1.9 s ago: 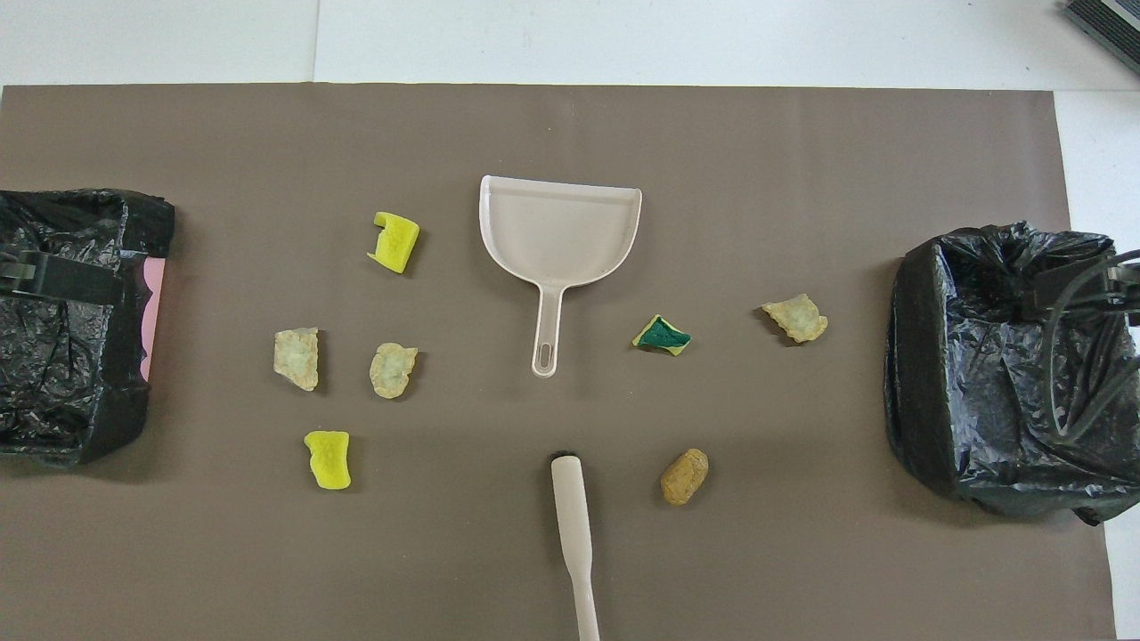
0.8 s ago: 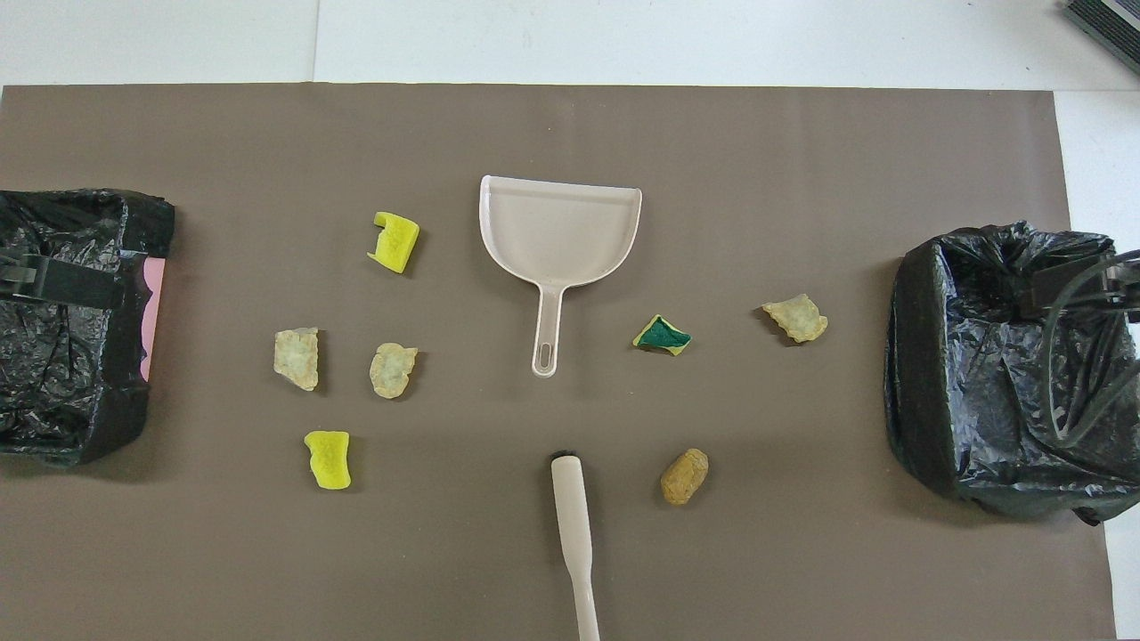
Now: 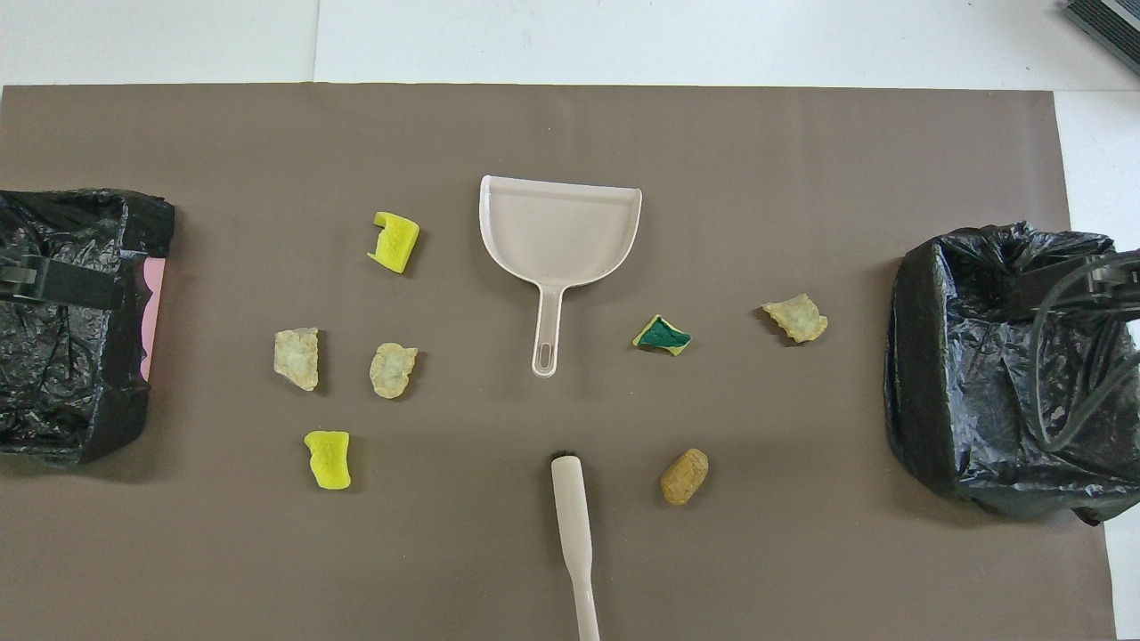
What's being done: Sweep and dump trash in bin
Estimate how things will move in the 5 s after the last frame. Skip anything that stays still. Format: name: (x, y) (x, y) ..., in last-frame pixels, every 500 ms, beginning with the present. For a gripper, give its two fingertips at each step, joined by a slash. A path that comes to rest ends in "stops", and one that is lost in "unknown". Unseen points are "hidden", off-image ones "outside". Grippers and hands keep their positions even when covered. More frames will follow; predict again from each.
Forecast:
beige dustpan: (559, 260) (559, 260) (559, 260) (559, 260) (559, 260) (559, 260) (559, 260) (559, 260) (559, 260) (561, 255) (573, 227)
beige hand brush: (575, 557) (575, 557) (575, 557) (575, 557) (575, 557) (575, 557) (575, 557) (584, 559) (574, 559) (409, 550) (329, 543)
robot's left gripper: (119, 295)/(13, 281) (173, 328)/(72, 306) (301, 443)/(206, 416) (486, 533)/(399, 523) (580, 602)/(505, 599) (617, 629)/(548, 625) (618, 627)/(559, 624) (594, 627)/(575, 627) outside (434, 616)/(413, 626) (372, 577)/(354, 593)
robot's right gripper: (1119, 313)/(1019, 309) (1074, 308)/(975, 311) (900, 293)/(811, 304) (721, 288)/(642, 293) (645, 284)/(572, 278) (613, 272)/(548, 268) (593, 289)/(534, 284) (584, 297)/(534, 292) (572, 310)/(533, 307) (564, 309)/(542, 308) (582, 284)/(559, 283)

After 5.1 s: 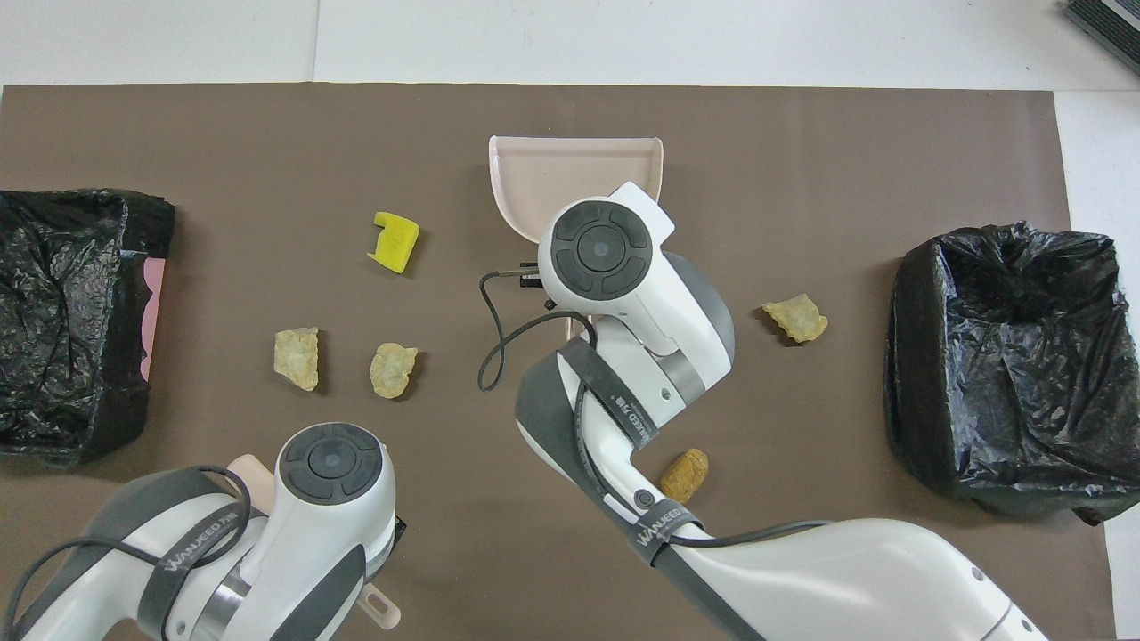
beige dustpan: (575, 221) (604, 200) (594, 283) (615, 341) (619, 369) (612, 369) (608, 367) stops
beige hand brush: (315, 541) (329, 518) (361, 476) (390, 448) (411, 436) (421, 433) (417, 420) (411, 406) (367, 387) (236, 373) (282, 405)
yellow sponge piece: hidden hidden hidden (380, 374) (416, 363) (441, 362) (479, 365) (518, 369) (549, 372) stops
rounded bread piece: (394, 369) (394, 369) (395, 368) (417, 357) (449, 341) (465, 337) (476, 331) (487, 325) (495, 320) stops
rectangular bread piece: (296, 358) (296, 358) (296, 358) (296, 358) (296, 358) (296, 358) hidden hidden hidden (296, 358) (326, 355)
robot's left gripper: (363, 572)/(346, 588) (388, 533)/(375, 551) (427, 481)/(415, 498) (439, 472)/(423, 484) (442, 474)/(424, 481) (460, 489)/(441, 488) (497, 502)/(478, 498) (461, 469)/(440, 465) (307, 410)/(285, 411) (250, 425)/(228, 430) (326, 455)/(305, 461)
robot's right gripper: (591, 277)/(568, 277) (656, 259)/(634, 269) (675, 301)/(664, 321) (688, 327)/(688, 350) (682, 346)/(684, 369) (674, 340)/(675, 363) stops

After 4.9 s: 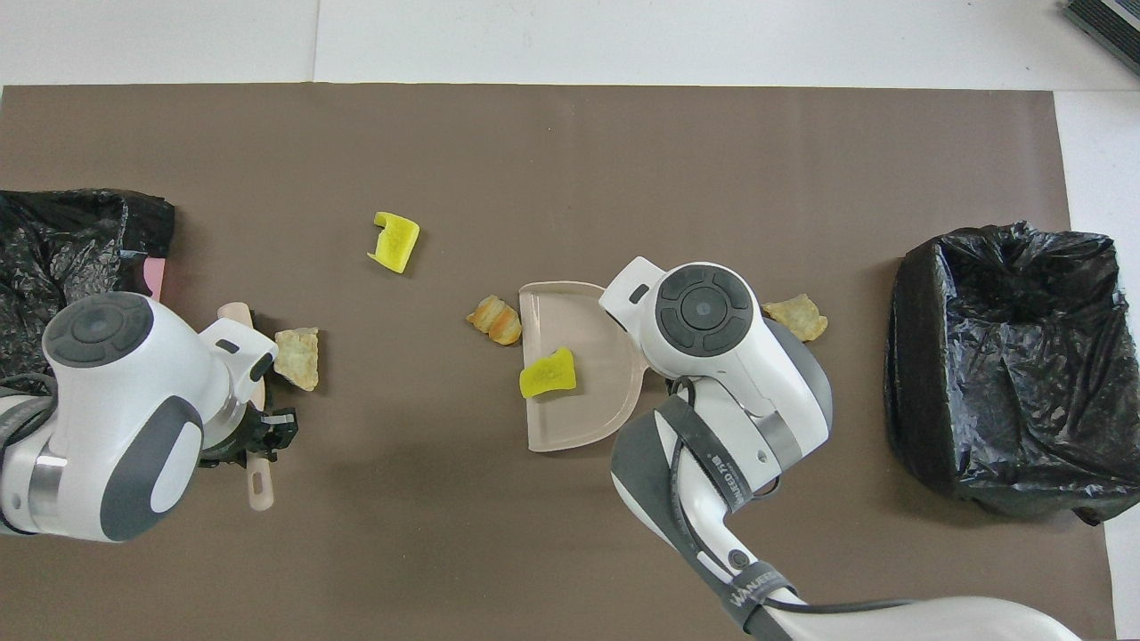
beige hand brush: (248, 406) (386, 403) (471, 416) (538, 440) (474, 391) (357, 288) (371, 305) (384, 323) (401, 343) (480, 402) (487, 408)
yellow sponge piece: (394, 242) (394, 242) (394, 242) (394, 242) (394, 242) (395, 243) (418, 260) (441, 277) (466, 296) (535, 345) (547, 353)
yellow sponge piece: (549, 372) (549, 372) (558, 380) (606, 401) stops
rounded bread piece: (495, 320) (496, 320) (527, 319) (554, 317) stops
rectangular bread piece: (296, 358) (417, 347) (502, 354) (579, 376) stops
robot's left gripper: (296, 453)/(275, 459) (424, 449)/(405, 453) (501, 469)/(481, 469) (552, 491)/(533, 490) (490, 447)/(470, 447) (361, 338)/(340, 337) (286, 297)/(265, 294) (316, 341)/(297, 335) (392, 392)/(375, 384) (475, 454)/(457, 448) (486, 454)/(467, 452)

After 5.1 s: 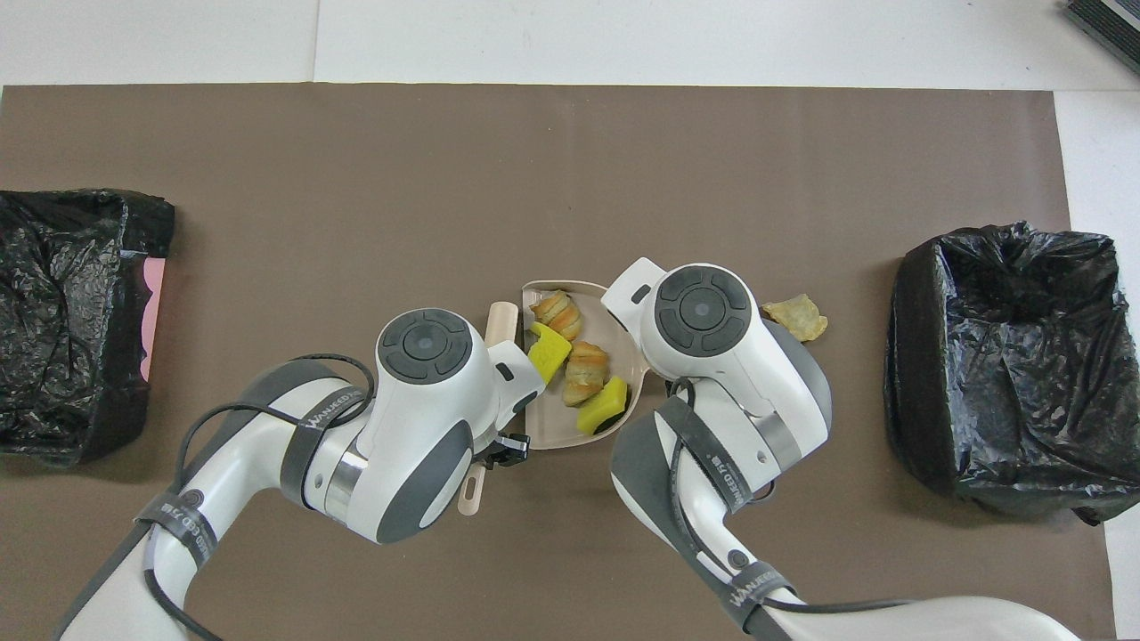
beige dustpan: (602, 363) (607, 358) (631, 342) (750, 297) (864, 297) (984, 324) (1088, 333) (1120, 369) (1129, 392) (1133, 399) (1121, 363)
beige hand brush: (486, 408) (462, 402) (467, 406) (526, 501) (546, 563) (551, 578) stops
yellow sponge piece: (547, 353) (549, 351) (574, 332) (694, 286) (805, 288) (919, 314) (1022, 326) (1021, 371) (1028, 389) (1038, 379) (1038, 379)
yellow sponge piece: (602, 404) (606, 401) (630, 386) (751, 352) (867, 357) (993, 383) (1103, 390) (1131, 428) (1125, 451) (1072, 434) (1073, 419)
rounded bread piece: (558, 313) (563, 310) (590, 292) (709, 244) (817, 241) (929, 266) (1033, 276) (1068, 316) (1027, 344) (978, 353) (978, 369)
rectangular bread piece: (586, 372) (590, 369) (615, 351) (734, 308) (844, 311) (962, 337) (1071, 344) (1107, 381) (1064, 412) (974, 433) (974, 434)
robot's left gripper: (485, 452)/(466, 452) (478, 448)/(458, 451) (501, 469)/(482, 472) (548, 570)/(529, 571) outside outside outside (571, 537)/(495, 536) (442, 392)/(355, 381) (165, 300)/(59, 283) (38, 266)/outside
robot's right gripper: (673, 342)/(673, 364) (679, 338)/(680, 361) (757, 306)/(756, 330) (851, 284)/(850, 309) (987, 290)/(986, 316) (1115, 313)/(1117, 340) outside outside outside outside outside

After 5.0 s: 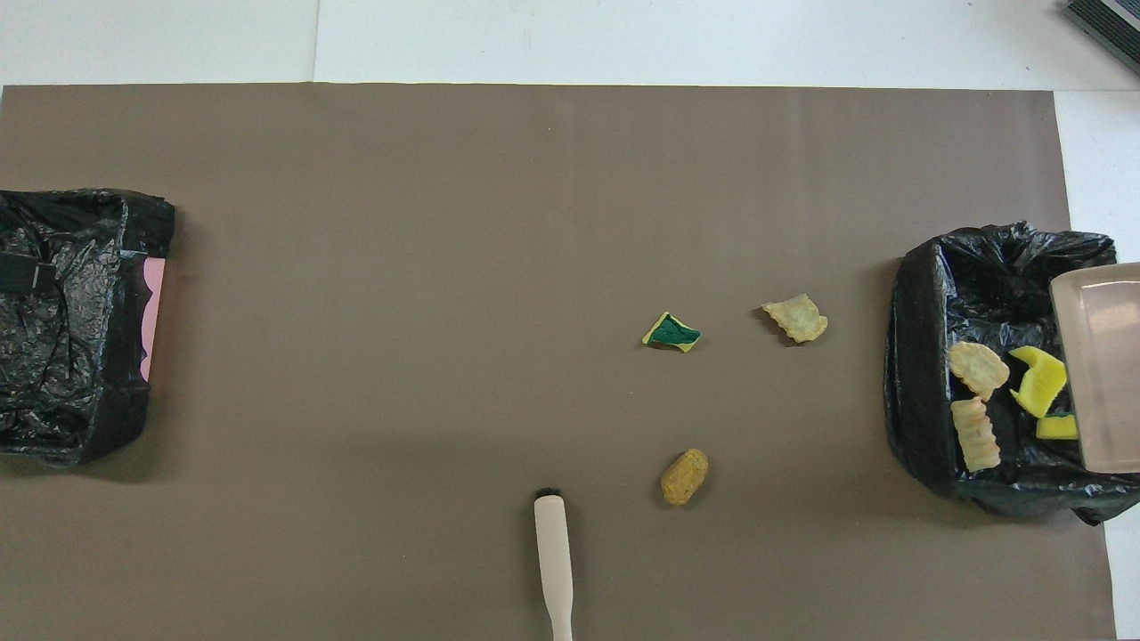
beige dustpan: (1128, 367) (1060, 331) (965, 311) (769, 293) (637, 309) (584, 290) (559, 287) stops
robot's left gripper: (42, 270)/outside (4, 258)/outside (21, 269)/outside (33, 299)/outside (36, 311)/outside (36, 313)/outside (36, 313)/outside (37, 314)/outside (100, 322)/outside (280, 328)/(187, 293) (481, 336)/(401, 312)
robot's right gripper: outside outside (1024, 338)/(1007, 360) (840, 366)/(816, 378) (665, 370)/(641, 374) (598, 335)/(576, 334) (579, 331)/(535, 328) (623, 334)/(555, 328) (618, 412)/(545, 410) (611, 539)/(537, 539) (609, 632)/(538, 638)

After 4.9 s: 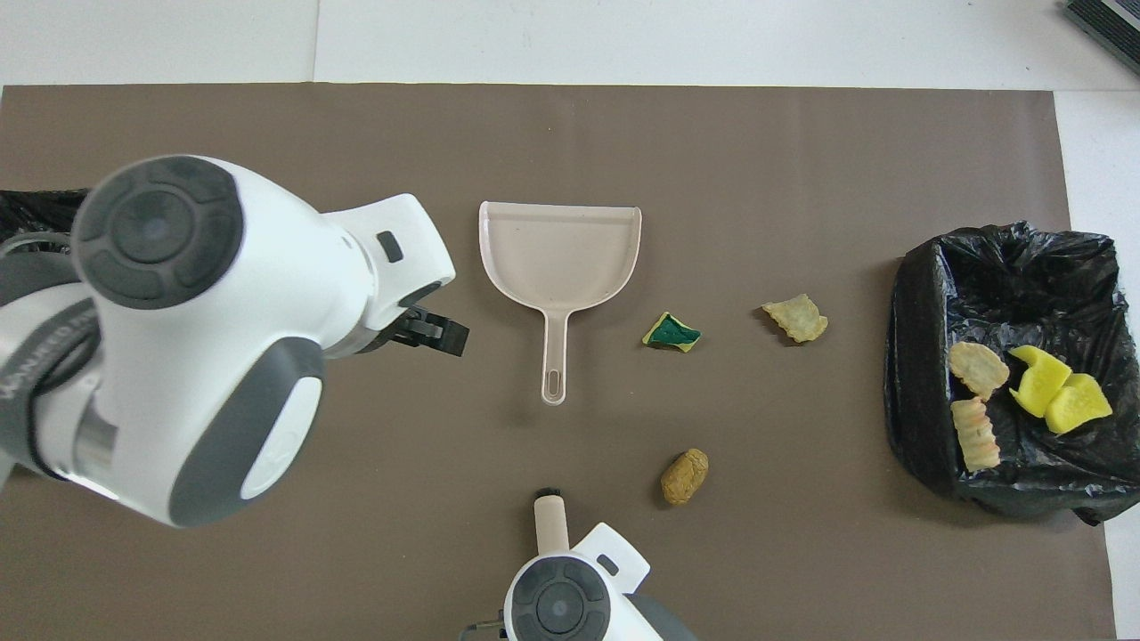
beige dustpan: (559, 287) (559, 287) (559, 287) (559, 287) (561, 282) (556, 280) (554, 283) (554, 285) (561, 279) (533, 271) (517, 316)
beige hand brush: (554, 584) (554, 584) (554, 584) (557, 583) (585, 576) (641, 542) (736, 453) (826, 367) (885, 323) (878, 329) (788, 352)
ragged bread piece: (794, 319) (794, 319) (794, 319) (794, 319) (794, 319) (794, 319) (794, 319) (794, 319) (794, 319) (794, 319) (734, 334)
robot's left gripper: (439, 332)/(356, 305) (569, 348)/(497, 331) (600, 348)/(535, 340) (593, 350)/(533, 344) (562, 341)/(550, 340) (544, 337)/(535, 335) (554, 352)/(529, 346) (564, 350)/(525, 340) (557, 341)/(536, 335) (500, 335)/(480, 322) (446, 352)/(433, 331)
robot's right gripper: (607, 615)/(534, 618) outside outside outside (594, 630)/(576, 632) (654, 594)/(634, 595) (742, 488)/(723, 490) (844, 397)/(824, 400) (907, 346)/(887, 350) (897, 349)/(879, 354) (814, 371)/(797, 376)

